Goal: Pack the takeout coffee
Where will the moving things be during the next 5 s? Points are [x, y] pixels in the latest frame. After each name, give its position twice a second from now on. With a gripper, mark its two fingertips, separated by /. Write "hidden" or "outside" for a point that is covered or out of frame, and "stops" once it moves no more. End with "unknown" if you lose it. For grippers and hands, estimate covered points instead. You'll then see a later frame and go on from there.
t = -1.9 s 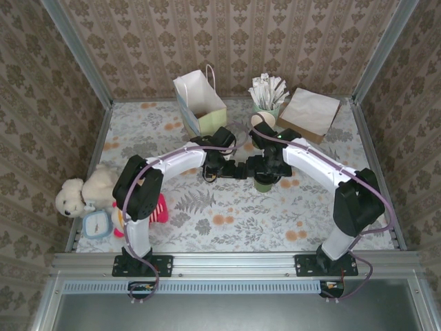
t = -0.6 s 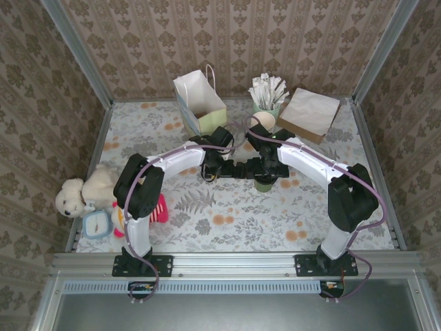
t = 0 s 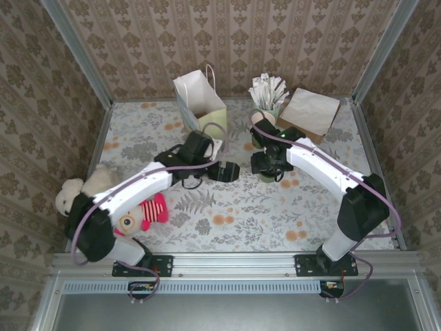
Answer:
paper bag with landscape print: [201, 108] [205, 119] [214, 129] [222, 139] [224, 141] [220, 143] [214, 146] [220, 149] [233, 155] [234, 164] [233, 163]
green coffee cup with black lid: [267, 172] [269, 159] [271, 143] [273, 128] [256, 119] [229, 117] [211, 118] hidden hidden [229, 138] [225, 141]
robot's left gripper: [215, 169]/[236, 173] [181, 107]/[203, 102] [192, 119]/[196, 119] [210, 136]/[217, 136] [184, 126]/[208, 124] [193, 122]/[197, 122] [193, 123]/[193, 123] [194, 127]/[194, 127] [213, 130]/[214, 130] [211, 135]/[212, 135] [209, 133]/[210, 133]
robot's right gripper: [259, 169]/[280, 167] [261, 158]/[283, 156] [264, 149]/[287, 146] [267, 136]/[291, 130] [260, 127]/[285, 120] [213, 125]/[237, 115] [204, 129]/[227, 120] [206, 133]/[228, 125] [236, 130]/[258, 121] [222, 141]/[244, 134] [219, 143]/[241, 141]

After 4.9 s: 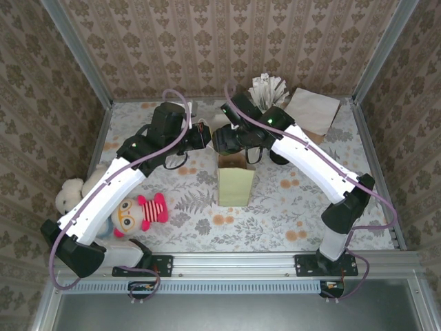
paper bag with landscape print: [234, 163] [231, 163] [229, 165] [228, 168] [230, 172] [230, 172] [232, 168] [234, 164] stops
robot's left gripper: [209, 133]/[209, 133] [207, 133]/[208, 133] [168, 124]/[192, 125] [179, 112]/[199, 120] [207, 118]/[217, 133] [214, 130]/[215, 132] [213, 130]/[213, 130] stops
robot's right gripper: [220, 143]/[242, 140] [221, 147]/[243, 145] [219, 156]/[241, 151] [220, 170]/[238, 158] [223, 173]/[240, 160] [224, 169]/[244, 159] [225, 171]/[246, 162] [228, 172]/[248, 163] [230, 168]/[249, 159] [229, 169]/[247, 159] [228, 169]/[246, 158]

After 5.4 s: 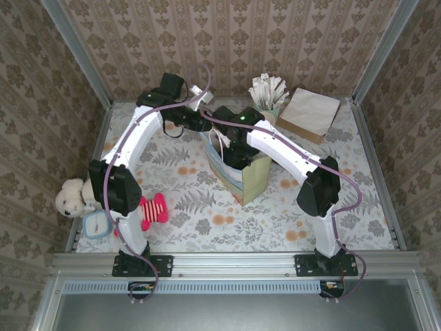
robot's right gripper: [229, 167]/[247, 156] [230, 167]/[248, 156] [229, 165]/[246, 154] [226, 163]/[243, 152] [231, 169]/[248, 157] [230, 171]/[247, 160] [233, 176]/[249, 164] stops

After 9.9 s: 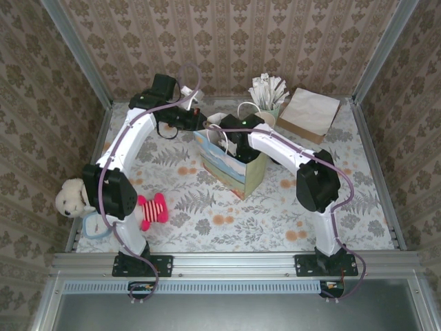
robot's right gripper: [238, 177]/[252, 164] [238, 177]/[252, 164] [238, 177]/[252, 165] [239, 177]/[253, 165] [238, 175]/[252, 163] [236, 173]/[252, 161] [236, 173]/[251, 162] [234, 171]/[250, 160] [231, 172]/[251, 159] [229, 165]/[249, 151] [223, 150]/[243, 135]

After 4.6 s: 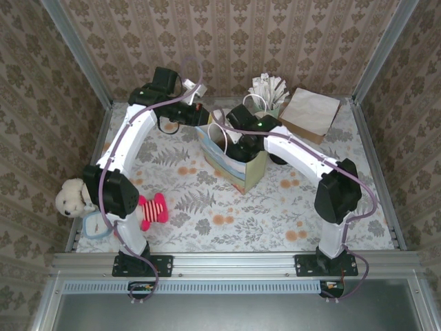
paper bag with landscape print: [233, 151] [232, 151] [231, 151] [231, 151] [228, 152] [224, 154] [222, 149] [219, 144] [229, 143] [238, 146] [238, 145]
robot's left gripper: [210, 121]/[211, 121] [209, 121]/[209, 121] [209, 122]/[209, 122] [208, 121]/[208, 121] [205, 121]/[205, 121] [199, 125]/[200, 125] [200, 130]/[205, 128] [183, 125]/[195, 120] [202, 128]/[212, 123] [184, 129]/[197, 122] [205, 117]/[215, 116]
robot's right gripper: [227, 160]/[247, 147] [223, 148]/[243, 133] [223, 141]/[243, 125] [225, 131]/[248, 115] [264, 125]/[282, 130] [247, 138]/[254, 140] [244, 119]/[244, 119] [233, 113]/[238, 111] [264, 95]/[289, 95] [263, 99]/[274, 97] [259, 101]/[273, 99]

